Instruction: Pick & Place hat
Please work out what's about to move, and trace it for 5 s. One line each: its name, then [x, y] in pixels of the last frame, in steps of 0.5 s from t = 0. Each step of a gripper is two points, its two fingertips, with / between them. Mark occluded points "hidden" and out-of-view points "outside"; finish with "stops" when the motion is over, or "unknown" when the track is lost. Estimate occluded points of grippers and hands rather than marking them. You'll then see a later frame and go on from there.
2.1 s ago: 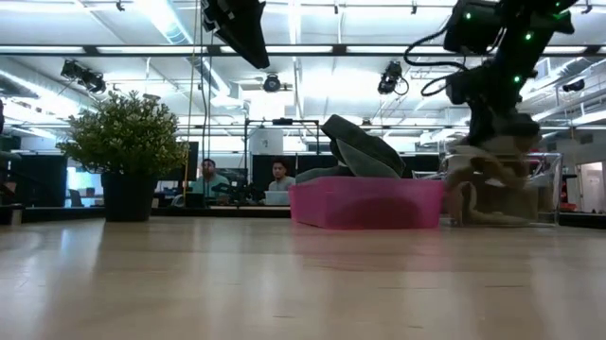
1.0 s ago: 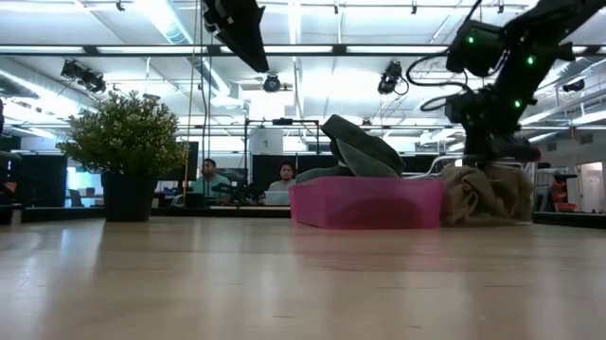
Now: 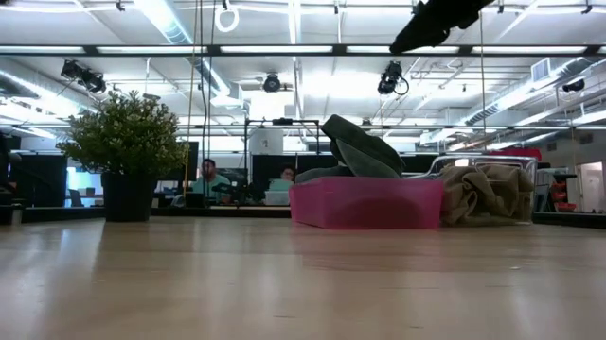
beige baseball cap: hidden hidden hidden [70, 190] [206, 127] [289, 107] [304, 100] [325, 83] [349, 60] [411, 57] [440, 124]
robot's left gripper: outside outside outside [26, 113]/[27, 111] [246, 96]/[248, 94] [292, 77]/[294, 76] [303, 64]/[304, 63] [302, 67]/[306, 63] [290, 33]/[299, 21] [280, 19]/[290, 4] [280, 22]/[290, 7]
robot's right gripper: [398, 42]/[392, 51] [392, 68]/[383, 75] [383, 77]/[375, 83] [371, 61]/[364, 69] [382, 36]/[372, 47] [375, 53]/[376, 56] [350, 63]/[359, 72] [335, 52]/[336, 53] [344, 42]/[345, 43] [428, 10]/[428, 10] [461, 97]/[463, 99]

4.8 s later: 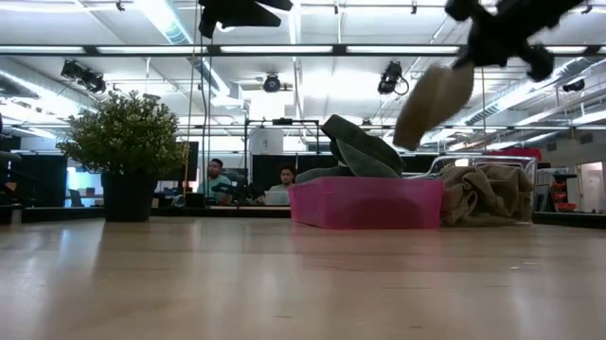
beige baseball cap: [434, 104] [450, 153] [461, 148] [465, 153] [464, 160] [464, 160] [462, 162] [458, 170] [454, 177] [450, 178] [449, 188]
clear plastic bin: [477, 192] [477, 192] [477, 192] [477, 192] [477, 192] [477, 192] [476, 192] [472, 192] [469, 192] [465, 191] [464, 190]
robot's left gripper: [280, 21]/[290, 6] [279, 24]/[289, 10] [279, 25]/[289, 11] [279, 25]/[289, 11] [279, 25]/[289, 11] [278, 26]/[288, 12] [278, 27]/[288, 14] [274, 36]/[284, 24] [274, 36]/[284, 24] [272, 40]/[282, 27] [272, 46]/[282, 35]
robot's right gripper: [451, 62]/[452, 62] [468, 121]/[470, 122] [463, 121]/[472, 128] [431, 88]/[447, 100] [430, 60]/[440, 66] [484, 118]/[485, 118] [448, 143]/[448, 143] [442, 138]/[442, 138] [461, 161]/[461, 161] [443, 170]/[443, 170] [455, 188]/[455, 188]

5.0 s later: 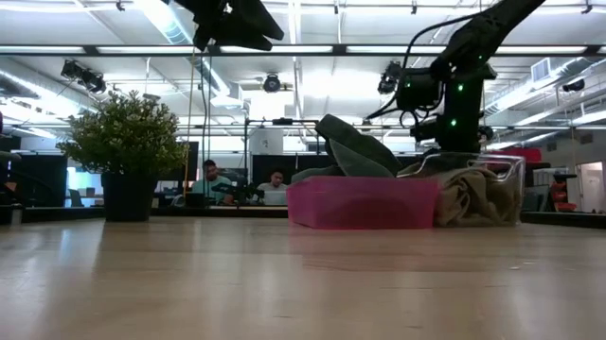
robot's left gripper: [272, 46]/[282, 35] [254, 45]/[265, 40] [195, 30]/[201, 18] [188, 65]/[191, 53] [172, 73]/[171, 58] [166, 70]/[162, 56] [166, 81]/[159, 66] [161, 93]/[151, 82] stops
robot's right gripper: [455, 188]/[455, 188] [455, 105]/[455, 105] [458, 43]/[458, 43] [464, 26]/[464, 27] [481, 49]/[481, 50] [496, 45]/[495, 46] [489, 69]/[488, 70] stops

